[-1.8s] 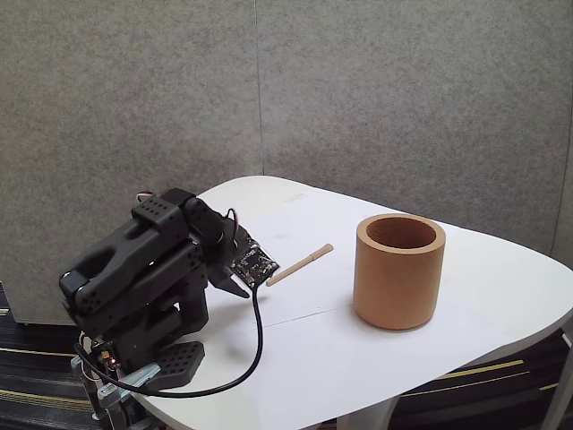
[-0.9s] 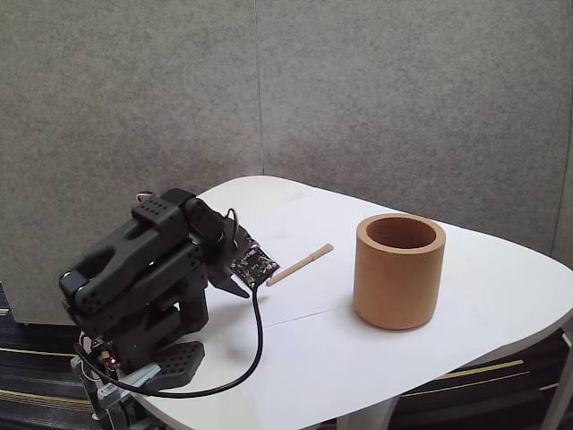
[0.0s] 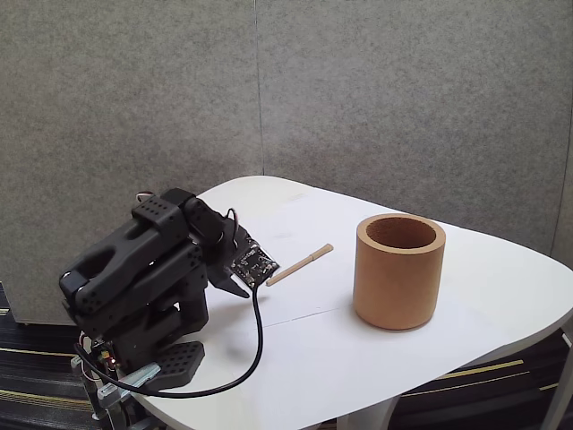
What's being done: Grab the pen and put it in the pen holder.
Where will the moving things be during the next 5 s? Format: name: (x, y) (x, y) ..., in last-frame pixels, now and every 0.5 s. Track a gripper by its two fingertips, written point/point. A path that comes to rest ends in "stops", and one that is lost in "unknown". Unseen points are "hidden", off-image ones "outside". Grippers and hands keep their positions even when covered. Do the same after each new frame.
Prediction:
light brown pen: (300, 265) (300, 265) (300, 265) (300, 265) (300, 265) (300, 265) (300, 265) (299, 265) (296, 265) (296, 265) (306, 245)
gripper: (249, 303)/(257, 287) (252, 295)/(259, 279) (268, 239)/(275, 223) (296, 212)/(306, 199) (290, 245)/(306, 237) (289, 267)/(305, 263) (297, 261)/(313, 256) (291, 274)/(307, 270) (296, 276)/(296, 276) (296, 278)/(296, 278) (310, 254)/(310, 254)

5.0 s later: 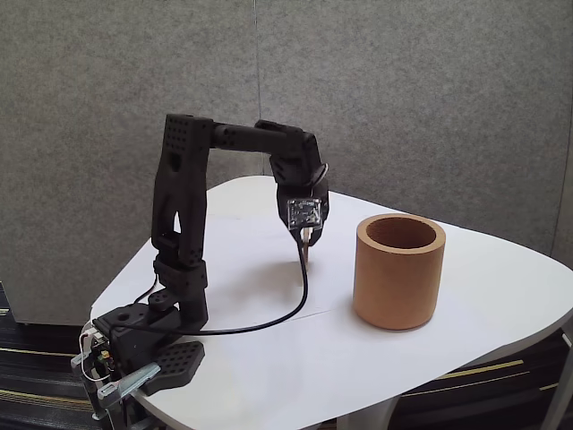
light brown pen: (306, 245) (311, 157) (351, 99) (397, 63) (394, 118) (410, 158) (409, 159) (401, 195) (397, 224) (404, 224) (413, 245)
gripper: (310, 254)/(310, 254) (315, 160)/(315, 160) (350, 102)/(350, 102) (398, 67)/(398, 67) (398, 119)/(397, 119) (414, 154)/(414, 154) (413, 156)/(413, 156) (398, 196)/(398, 196) (403, 223)/(403, 223) (408, 222)/(408, 222) (409, 222)/(405, 217)

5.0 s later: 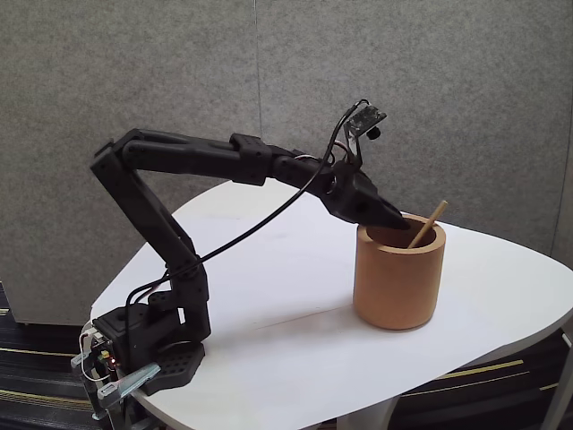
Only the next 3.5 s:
gripper: (409, 222)/(405, 217) (411, 218)/(404, 209) (417, 86)/(407, 80) (345, 109)/(339, 96) (281, 261)/(289, 247) (247, 319)/(257, 308) stops

